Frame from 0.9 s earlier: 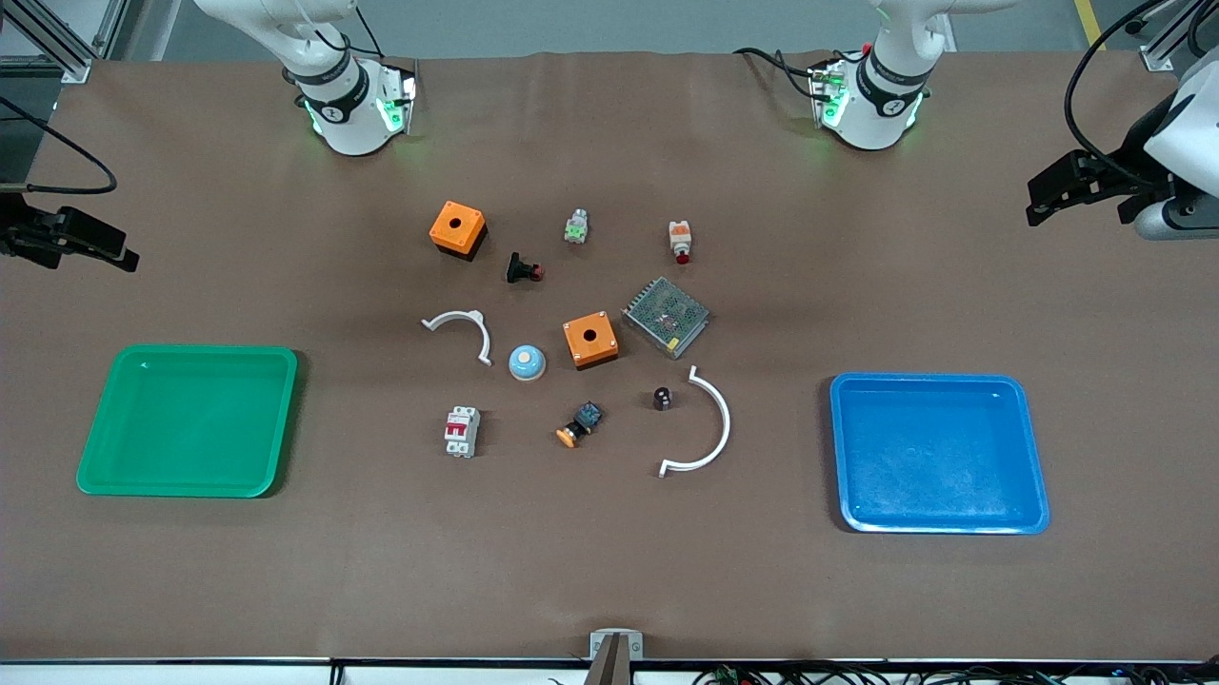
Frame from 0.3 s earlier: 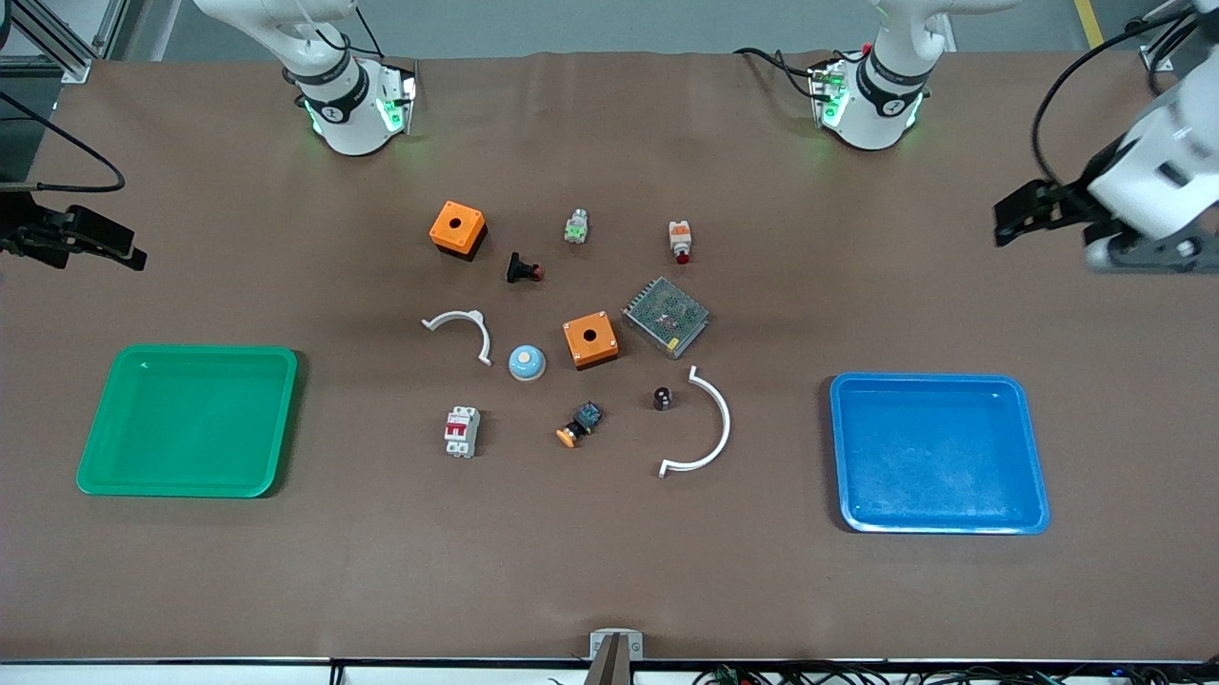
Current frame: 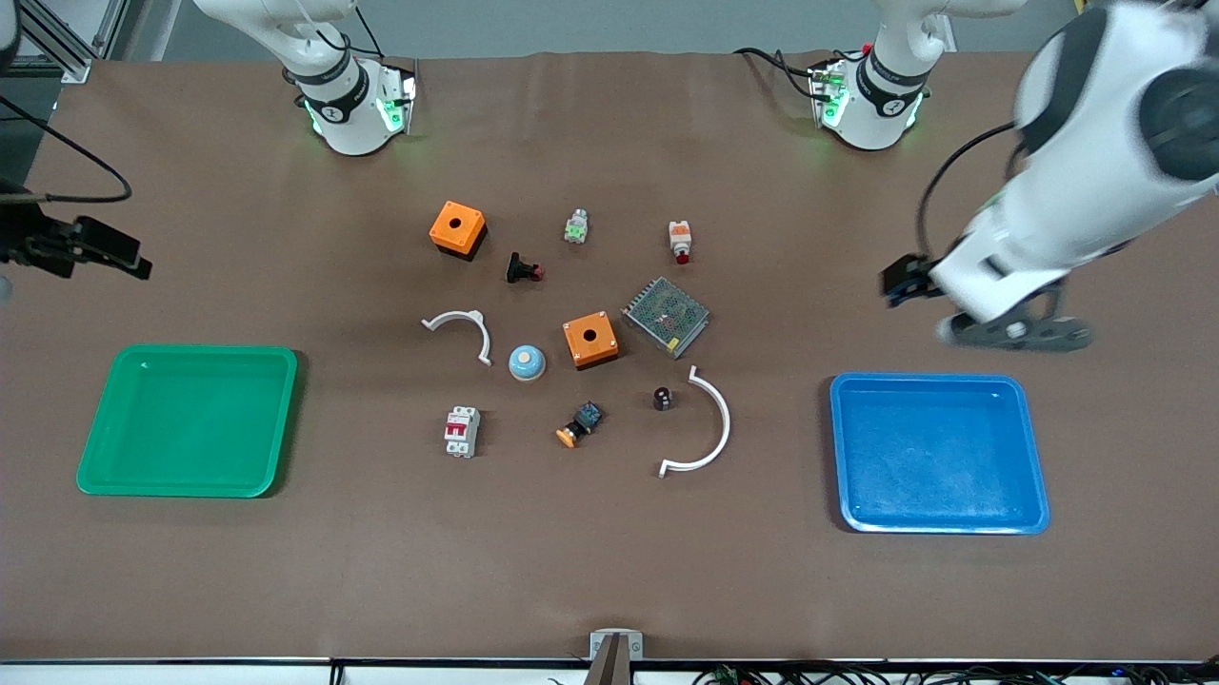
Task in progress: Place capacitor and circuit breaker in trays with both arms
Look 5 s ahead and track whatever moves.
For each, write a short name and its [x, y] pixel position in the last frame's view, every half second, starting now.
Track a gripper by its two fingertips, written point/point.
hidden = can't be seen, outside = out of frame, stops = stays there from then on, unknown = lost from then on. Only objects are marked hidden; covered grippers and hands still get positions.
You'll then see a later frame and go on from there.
white and red circuit breaker: [461, 432] [461, 432] [461, 432] [461, 432] [461, 432] [458, 437] [377, 451] [215, 442] [188, 420] stops
small black capacitor: [661, 398] [661, 398] [661, 398] hidden hidden hidden [831, 430] [900, 449] [922, 454] stops
robot's left gripper: [894, 301]/[969, 305] [741, 375]/[802, 368] [679, 398]/[726, 387] [650, 405]/[686, 396] [649, 400]/[677, 393] [658, 409]/[676, 404] [806, 429]/[826, 423] [908, 450]/[927, 445] [921, 457]/[941, 453] [932, 462]/[988, 453] [1058, 407]/[1137, 403]
robot's right gripper: [76, 272]/[147, 273] [249, 356]/[310, 360] [375, 379]/[428, 382] [421, 402]/[472, 407] [439, 422]/[488, 428] [451, 434]/[472, 437] [383, 450]/[405, 454] [185, 452]/[207, 452] [178, 420]/[199, 420] [162, 415]/[186, 416] [140, 418]/[192, 417]

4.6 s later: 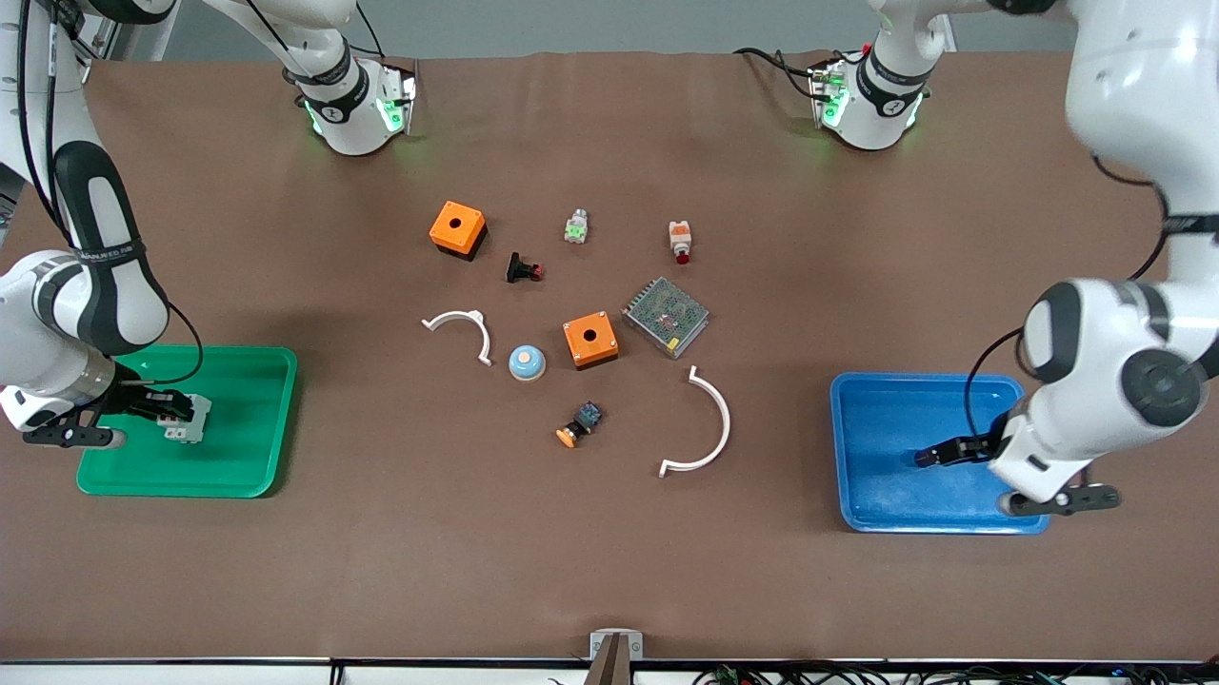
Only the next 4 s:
robot's left gripper: [951, 460]/[1012, 453] [1073, 383]/[1156, 379] [1084, 286]/[1171, 281] [1078, 245]/[1164, 240] [1057, 240]/[1139, 238] [1031, 226]/[1112, 225] stops
robot's right gripper: [156, 415]/[189, 416] [137, 415]/[189, 414] [99, 362]/[162, 365] [89, 360]/[157, 363] [72, 310]/[143, 310] [63, 260]/[136, 255] [47, 239]/[124, 233] [51, 240]/[128, 232] [33, 233]/[114, 227]

